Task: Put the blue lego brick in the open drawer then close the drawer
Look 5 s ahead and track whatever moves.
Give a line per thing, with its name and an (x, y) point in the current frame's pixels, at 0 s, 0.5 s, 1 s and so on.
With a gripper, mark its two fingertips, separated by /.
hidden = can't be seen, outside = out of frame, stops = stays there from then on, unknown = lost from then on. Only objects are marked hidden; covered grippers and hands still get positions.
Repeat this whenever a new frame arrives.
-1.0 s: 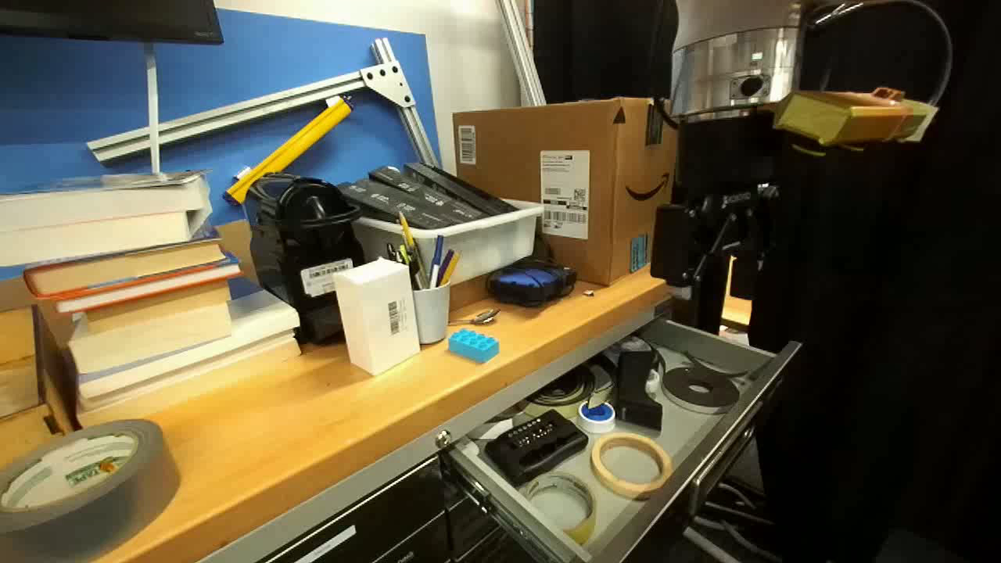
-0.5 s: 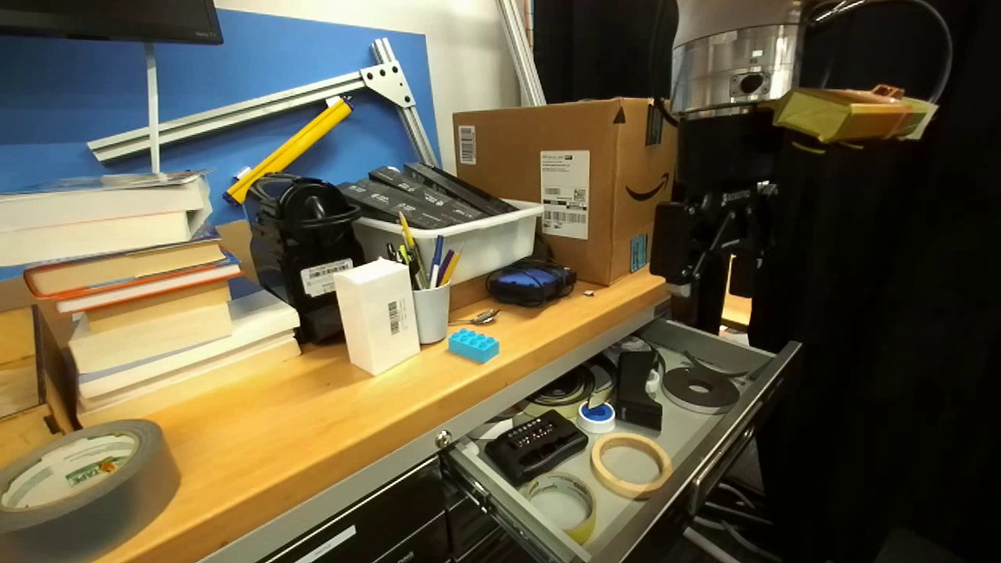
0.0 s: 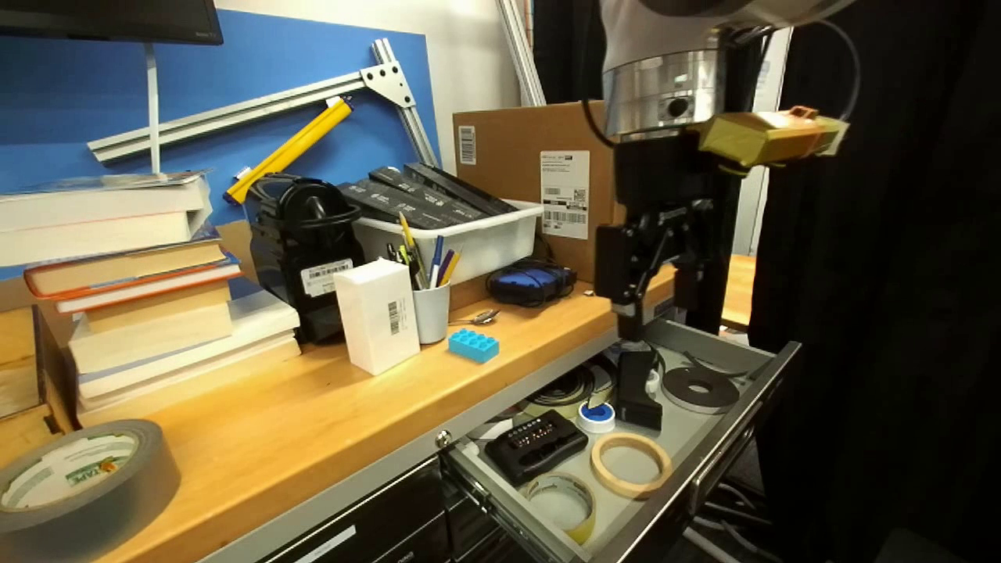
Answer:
blue lego brick: (474, 346) (475, 346) (476, 346) (491, 348) (561, 361) (618, 453) (634, 491) (637, 499) (584, 463) hidden hidden
grey metal drawer with black front: (626, 443) (626, 443) (626, 443) (626, 443) (626, 443) (626, 443) (626, 443) (626, 443) (589, 426) (566, 415) (554, 407)
gripper: (685, 307)/(635, 337) (547, 315)/(491, 339) (510, 332)/(457, 353) (499, 343)/(472, 353) (566, 355)/(546, 364) (647, 434)/(624, 443) (733, 438)/(681, 464) (781, 458)/(730, 490) (719, 451)/(655, 463) (639, 421)/(578, 421) (631, 382)/(571, 377)

